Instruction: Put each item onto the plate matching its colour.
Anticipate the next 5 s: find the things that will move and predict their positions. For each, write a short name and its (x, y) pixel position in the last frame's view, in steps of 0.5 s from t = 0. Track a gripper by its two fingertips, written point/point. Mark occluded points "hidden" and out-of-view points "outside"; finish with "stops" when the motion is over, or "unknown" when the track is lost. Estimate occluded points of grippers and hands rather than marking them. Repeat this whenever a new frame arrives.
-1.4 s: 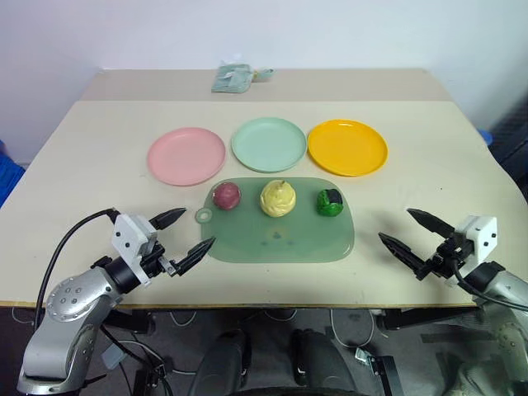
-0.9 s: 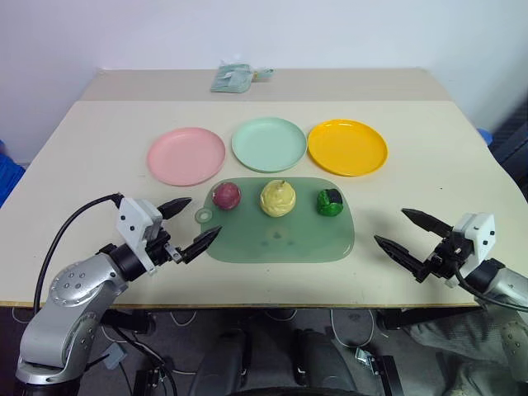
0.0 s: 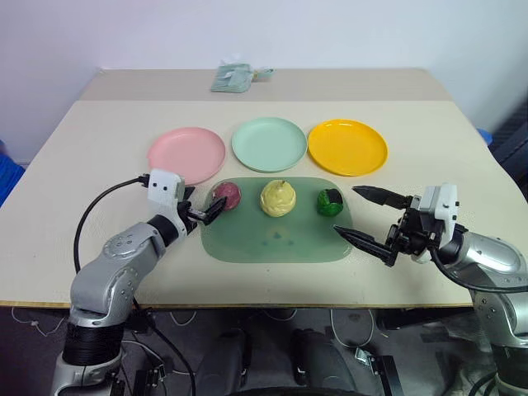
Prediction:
purple-red round fruit: (226, 196) (224, 187) (183, 145) hidden (205, 163) (205, 163) (204, 163) (200, 164) (197, 165) (201, 164) (204, 163)
yellow pear: (278, 198) (278, 198) (278, 198) (276, 198) (277, 198) (275, 199) (269, 200) (294, 138) (334, 134) (340, 142) (342, 143)
left gripper: (196, 187)/(227, 196) (209, 184)/(228, 191) (172, 145)/(189, 147) (200, 147)/(224, 154) (221, 178)/(243, 201) (208, 207)/(221, 246) (205, 208)/(220, 250) (200, 204)/(220, 244) (203, 205)/(228, 241) (233, 186)/(257, 218) (267, 185)/(285, 217)
right gripper: (352, 188)/(333, 226) (346, 190)/(328, 230) (346, 184)/(326, 222) (339, 180)/(319, 219) (314, 171)/(295, 207) (286, 179)/(271, 212) (275, 183)/(263, 211) (301, 126)/(284, 148) (345, 122)/(324, 132) (382, 98)/(348, 119) (403, 137)/(366, 158)

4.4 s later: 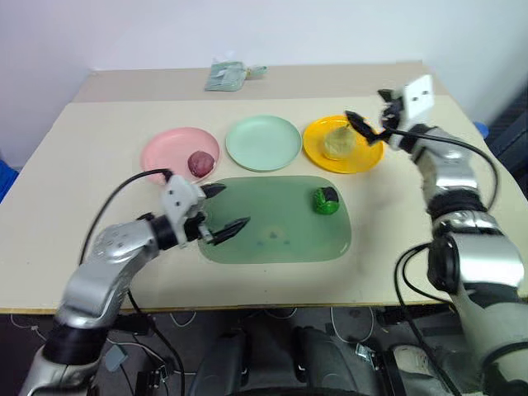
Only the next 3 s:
purple-red round fruit: (200, 164) (203, 163) (206, 162) (208, 162) (206, 163) hidden (212, 159)
yellow pear: (339, 142) (342, 142) (344, 143) (346, 144) (347, 144) stops
green vegetable with black patch: (326, 200) (328, 201) (331, 201) (332, 199) (297, 167) (257, 139) (277, 156)
left gripper: (226, 186)/(251, 218) (260, 185)/(280, 218) (294, 184)/(309, 217) (323, 182)/(333, 213) (290, 157)/(303, 170) (240, 125)/(262, 126) (246, 124)/(278, 123)
right gripper: (378, 91)/(345, 111) (398, 129)/(363, 151) (419, 167)/(381, 190) (434, 197)/(394, 220) (422, 187)/(384, 212) (405, 179)/(370, 204) (388, 172)/(356, 200)

